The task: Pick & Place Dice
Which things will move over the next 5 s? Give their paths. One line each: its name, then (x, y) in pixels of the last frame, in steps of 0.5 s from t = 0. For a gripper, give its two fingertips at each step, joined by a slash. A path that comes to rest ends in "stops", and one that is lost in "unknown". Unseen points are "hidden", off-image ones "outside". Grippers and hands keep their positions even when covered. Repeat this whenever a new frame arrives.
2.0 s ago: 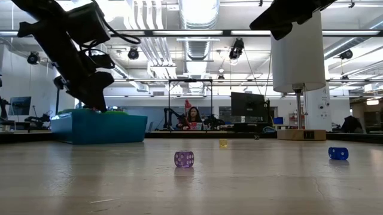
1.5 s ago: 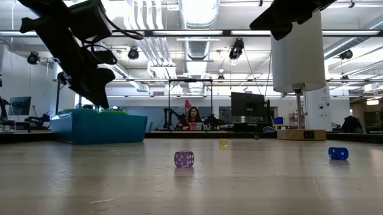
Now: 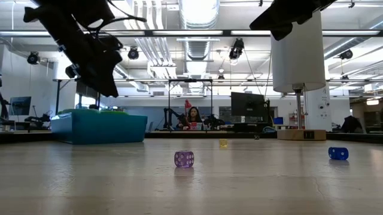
yellow translucent die: (223, 143) (223, 143) (223, 143) (223, 143) (223, 143) (218, 143) (206, 143) (183, 143) (174, 143) stops
robot's left gripper: (110, 96)/(117, 97) (125, 79)/(130, 77) (135, 68)/(139, 65) (140, 63)/(143, 58) (141, 62)/(144, 58) (141, 62)/(143, 58) (140, 63)/(143, 59) (140, 63)/(143, 59) (139, 64)/(142, 60) (139, 66)/(141, 63) (153, 89)/(154, 89)
robot's right gripper: (252, 29)/(252, 29) (252, 29)/(252, 29) (271, 71)/(271, 71) (260, 109)/(260, 109) (241, 133)/(241, 133) (229, 141)/(229, 141) (212, 144)/(212, 144) (187, 145)/(187, 145) (182, 137)/(182, 137) (212, 90)/(212, 90) (231, 69)/(231, 69)

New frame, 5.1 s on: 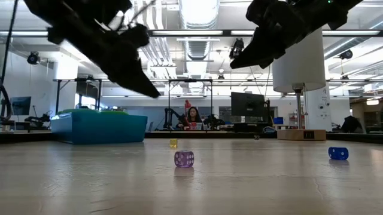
robot's left gripper: (158, 97)/(159, 96) (170, 131)/(171, 133) (176, 137)/(176, 139) (177, 139)/(177, 141) (177, 138)/(177, 140) (175, 140)/(176, 142) (178, 147)/(179, 149) (177, 146)/(177, 148) stops

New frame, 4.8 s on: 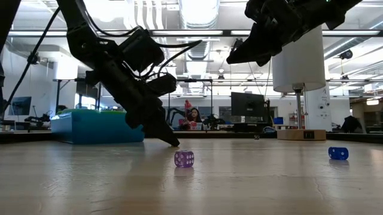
robot's left gripper: (176, 147)/(176, 148) (175, 132)/(175, 133) (159, 100)/(161, 100) (129, 80)/(131, 80) (113, 98)/(116, 98) (104, 109)/(107, 110) (103, 109)/(108, 110) (103, 109)/(108, 110) (103, 111)/(107, 111) (99, 112)/(107, 113) (101, 108)/(110, 109)

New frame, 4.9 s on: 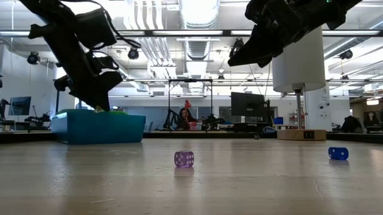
robot's left gripper: (100, 110)/(109, 111) (98, 108)/(106, 110) (95, 109)/(102, 111) (93, 109)/(101, 112) (99, 105)/(106, 107) (107, 100)/(114, 100) (130, 74)/(132, 71) (136, 55)/(134, 48) stops
robot's right gripper: (229, 64)/(229, 64) (229, 64)/(229, 64) (229, 64)/(229, 64) (229, 64)/(229, 64) (229, 64)/(229, 64) (234, 69)/(234, 69) (251, 72)/(251, 72) (246, 90)/(246, 90) (221, 103)/(221, 103) (212, 138)/(212, 138) (205, 144)/(205, 144)

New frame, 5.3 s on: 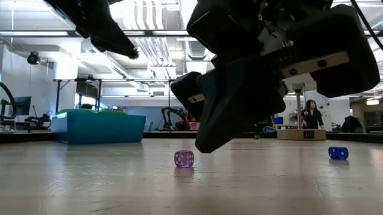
purple translucent die: (184, 159) (184, 159) (182, 158) (169, 155) (160, 152) stops
robot's left gripper: (136, 55)/(134, 48) (136, 55)/(134, 49) (136, 55)/(134, 49) (136, 55)/(134, 48) (136, 55)/(134, 48) (136, 55)/(134, 49) (146, 69)/(137, 65) (159, 103)/(146, 99) (163, 109)/(156, 99) (160, 99)/(159, 90) (159, 113)/(161, 108)
robot's right gripper: (205, 146)/(205, 146) (204, 145)/(204, 145) (188, 151)/(188, 151) (177, 152)/(177, 152) (169, 145)/(169, 145) (191, 105)/(191, 105) (231, 41)/(231, 41) (237, 33)/(237, 33) stops

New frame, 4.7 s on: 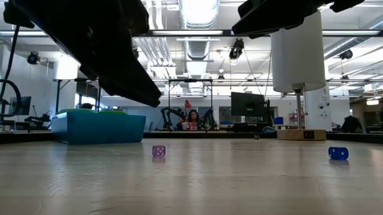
robot's left gripper: (160, 103)/(161, 95) (162, 113)/(164, 108) (165, 117)/(168, 111) (158, 142)/(160, 141) (160, 148)/(163, 149) (164, 158)/(168, 162) (165, 162)/(166, 164) (164, 163)/(165, 165) (164, 158)/(164, 159) (163, 145)/(164, 145) (148, 99)/(149, 98)

